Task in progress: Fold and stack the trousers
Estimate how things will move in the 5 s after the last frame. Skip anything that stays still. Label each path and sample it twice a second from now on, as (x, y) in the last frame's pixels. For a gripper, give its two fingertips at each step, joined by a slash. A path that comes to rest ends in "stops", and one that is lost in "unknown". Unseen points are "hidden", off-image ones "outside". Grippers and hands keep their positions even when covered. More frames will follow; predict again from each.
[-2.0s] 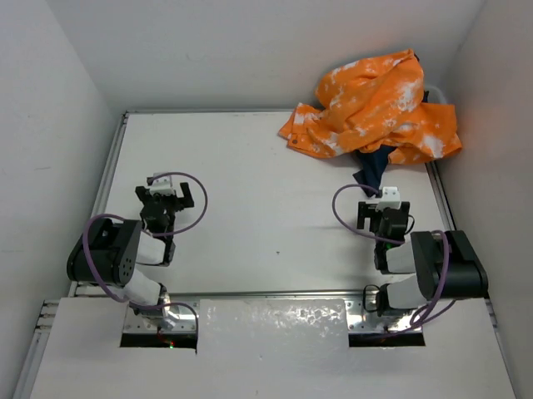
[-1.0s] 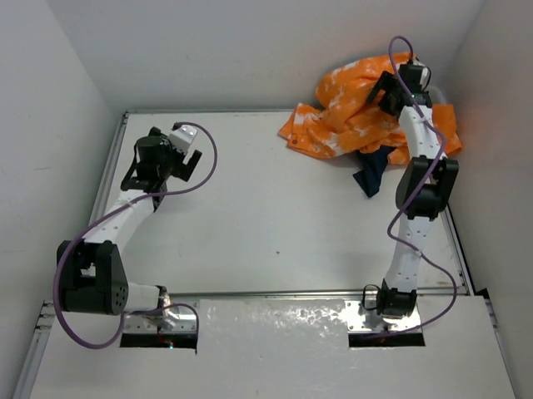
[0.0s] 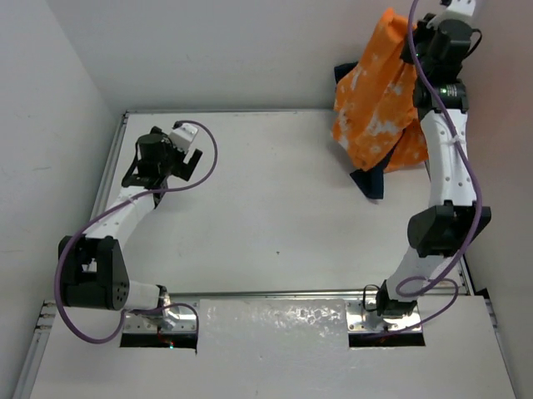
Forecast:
orange tie-dye trousers: (383, 101) (378, 97) (267, 50) (253, 170) (250, 201) (250, 199) (251, 198) (263, 190) (315, 179) (297, 181) (298, 183)
robot's left gripper: (162, 146)/(188, 161) (154, 138)/(184, 151) (125, 136)/(157, 135) (73, 120)/(110, 111) (139, 166)/(158, 174) (150, 198)/(168, 211) (156, 204)/(156, 204) (104, 145)/(104, 145) (16, 47)/(16, 47) (162, 168)/(173, 178) (155, 185)/(166, 207)
robot's right gripper: (413, 33)/(413, 33) (391, 18)/(391, 18) outside (277, 127)/(280, 127) (281, 155)/(281, 155) (225, 247)/(235, 227) (249, 225)/(249, 225) (349, 186)/(349, 186) (414, 110)/(414, 110) (384, 118)/(384, 118) (380, 134)/(380, 134)

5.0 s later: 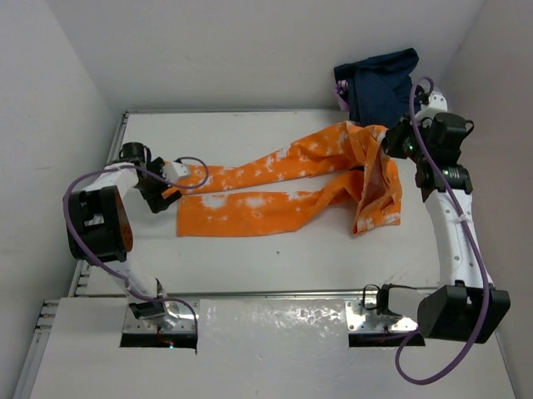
orange tie-dye trousers: (298, 183) (298, 181) (293, 156) (280, 159) (285, 184) (290, 209) (293, 224) (293, 224) (293, 224) (285, 217) (270, 188)
robot's left gripper: (155, 185)/(166, 207) (165, 186)/(165, 186) (112, 96)/(112, 96) (62, 68)/(62, 68) (97, 197)/(97, 197) (109, 263)/(110, 264) (71, 258)/(76, 269) (149, 197)/(165, 214) (152, 213)/(170, 224) (159, 190)/(160, 190) (123, 68)/(123, 68)
robot's right gripper: (380, 134)/(380, 134) (379, 136)/(379, 136) (387, 89)/(387, 89) (405, 117)/(405, 117) (437, 207)/(438, 208) (466, 202)/(485, 228) (313, 150)/(332, 141) (311, 181)/(328, 173) (373, 188)/(397, 191) (402, 197)/(426, 209) (398, 188)/(422, 199)

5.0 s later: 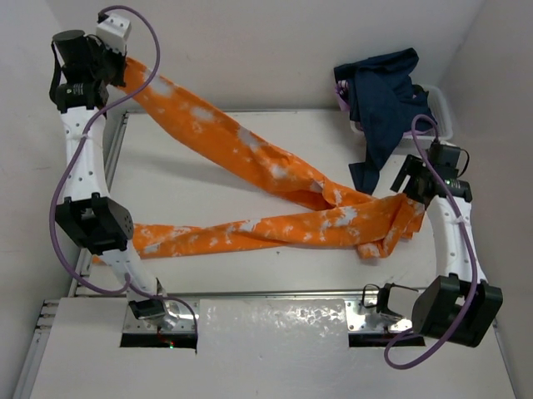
orange tie-dye trousers: (269, 185) (263, 190) (263, 201) (263, 201) (265, 193) (276, 133) (281, 158) (284, 181) (284, 181) (284, 180) (290, 205)
robot's left gripper: (120, 63)/(120, 63) (101, 74)/(128, 82) (66, 196)/(92, 202) (97, 248)/(113, 269) (115, 246)/(115, 246) (85, 112)/(85, 112) (112, 206)/(112, 206) (108, 215)/(108, 215) (107, 212)/(107, 212) (101, 203)/(101, 203) (103, 227)/(103, 228)
robot's right gripper: (398, 186)/(423, 197) (398, 179)/(408, 184) (374, 204)/(397, 217) (364, 219)/(385, 233) (371, 221)/(371, 221) (379, 93)/(379, 93) (386, 198)/(408, 210) (396, 213)/(411, 229) (384, 210)/(394, 230) (397, 213)/(397, 213) (406, 256)/(406, 256)

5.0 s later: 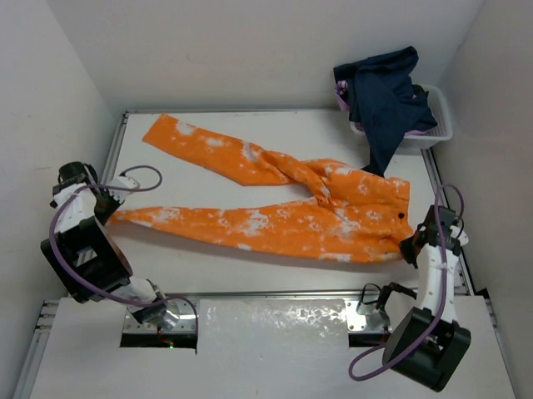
orange tie-dye trousers: (290, 204) (286, 215) (282, 218) (281, 218) (281, 217) (278, 218) (261, 234) stops
robot's left gripper: (102, 223)/(102, 223) (72, 236)/(87, 252) (96, 163)/(115, 170) (157, 116)/(178, 120) (155, 144)/(175, 145) (115, 126)/(138, 123) (111, 145)/(133, 142) (174, 133)/(193, 135) (219, 137)/(236, 148) (214, 142)/(227, 151) (219, 149)/(219, 149)
robot's right gripper: (405, 254)/(405, 254) (429, 242)/(441, 266) (428, 152)/(447, 164) (318, 132)/(338, 129) (262, 164)/(272, 161) (274, 151)/(274, 151) (218, 257)/(216, 239) (222, 221)/(230, 191) (329, 156)/(345, 157) (338, 168)/(360, 171) (349, 183)/(350, 183)

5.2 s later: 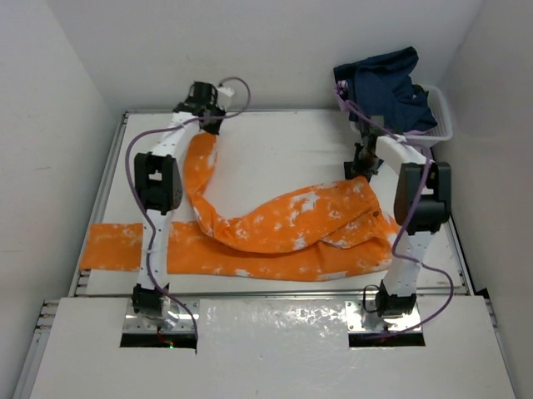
orange tie-dye trousers: (261, 230) (288, 194) (284, 208) (279, 208) (279, 208) (282, 209) (284, 209) (284, 209) (284, 209) (284, 209) (281, 206)
robot's left gripper: (215, 129)/(215, 129) (100, 57)/(100, 57) (125, 148)/(125, 148) (101, 181)/(122, 182) (117, 159)/(138, 157) (115, 167)/(138, 162) (120, 165)/(141, 160) (131, 160)/(142, 158) (122, 144)/(139, 144) (131, 158)/(140, 158) (133, 142)/(133, 142)
robot's right gripper: (359, 178)/(359, 178) (409, 170)/(409, 170) (403, 165)/(403, 165) (400, 167)/(400, 167) (399, 168)/(399, 168) (409, 168)/(409, 168) (412, 167)/(412, 167) (410, 167)/(410, 167) (409, 167)/(409, 167) (409, 167)/(409, 167) (407, 157)/(407, 157)

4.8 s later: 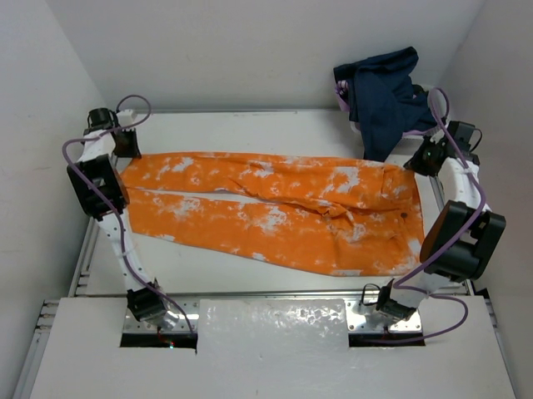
orange tie-dye trousers: (284, 209) (275, 199) (281, 228) (273, 223) (273, 217) (273, 221) (274, 222) (275, 222) (278, 216) (282, 207) (284, 206)
robot's left gripper: (138, 156)/(139, 156) (102, 122)/(102, 123) (114, 205)/(115, 205) (102, 165)/(103, 165) (116, 130)/(116, 130) (127, 152)/(128, 152) (130, 155)/(130, 156) (127, 155)/(127, 155) (117, 134)/(118, 134) (119, 108)/(119, 109) (117, 161)/(117, 161)
robot's right gripper: (407, 165)/(407, 165) (417, 173)/(417, 173) (419, 233)/(419, 233) (439, 184)/(439, 184) (427, 168)/(429, 169) (393, 195)/(408, 219) (391, 201)/(398, 230) (399, 216)/(399, 216) (420, 174)/(420, 174) (419, 151)/(419, 151) (421, 206)/(421, 206)

